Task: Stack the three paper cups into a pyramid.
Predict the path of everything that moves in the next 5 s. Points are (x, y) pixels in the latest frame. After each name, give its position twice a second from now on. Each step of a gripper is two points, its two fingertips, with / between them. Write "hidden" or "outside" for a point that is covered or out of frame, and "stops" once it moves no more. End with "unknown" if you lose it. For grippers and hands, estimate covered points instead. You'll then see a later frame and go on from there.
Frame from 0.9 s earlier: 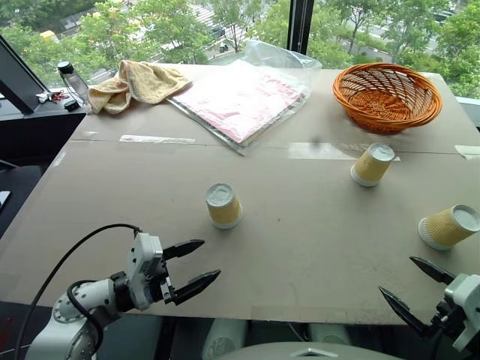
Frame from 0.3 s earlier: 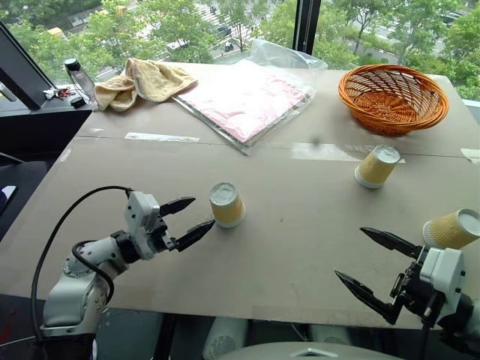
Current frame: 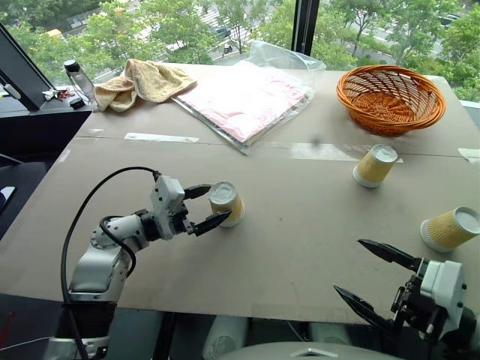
yellow paper cup: (226, 205) (253, 200) (278, 202) (274, 202) (272, 202) (272, 202) (270, 201) stops
yellow paper cup: (450, 229) (450, 229) (450, 229) (450, 229) (449, 228) (437, 223) (384, 217) (332, 211) (301, 208) stops
left gripper: (213, 185)/(232, 211) (244, 182)/(261, 201) (275, 182)/(289, 205) (255, 190)/(265, 222) (255, 210)/(257, 253) (256, 219)/(255, 267) (232, 211)/(235, 252) (209, 203)/(215, 238) (194, 199)/(203, 229) stops
right gripper: (333, 285)/(357, 240) (335, 286)/(363, 244) (335, 283)/(366, 245) (391, 233)/(437, 212) (438, 211)/(475, 202) (428, 214)/(454, 205) (376, 212)/(397, 198) (323, 210)/(341, 191) (291, 213)/(308, 184) (331, 164)/(359, 143) (352, 155)/(376, 144)

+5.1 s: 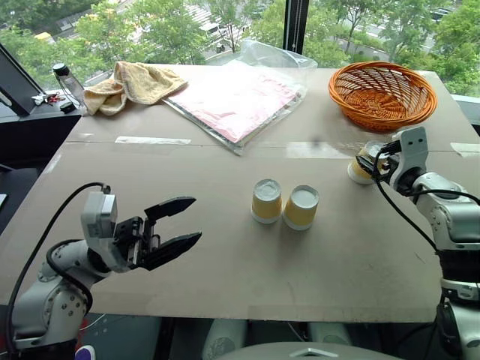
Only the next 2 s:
yellow paper cup: (368, 164) (321, 161) (290, 170) (291, 178) (291, 180)
left gripper: (197, 199)/(202, 232) (177, 199)/(178, 232) (163, 200)/(161, 232) (157, 192)/(157, 226) (157, 185)/(160, 218)
right gripper: (355, 156)/(377, 146) (308, 158)/(330, 136) (278, 171)/(300, 140) (280, 179)/(300, 147) (286, 177)/(305, 133)

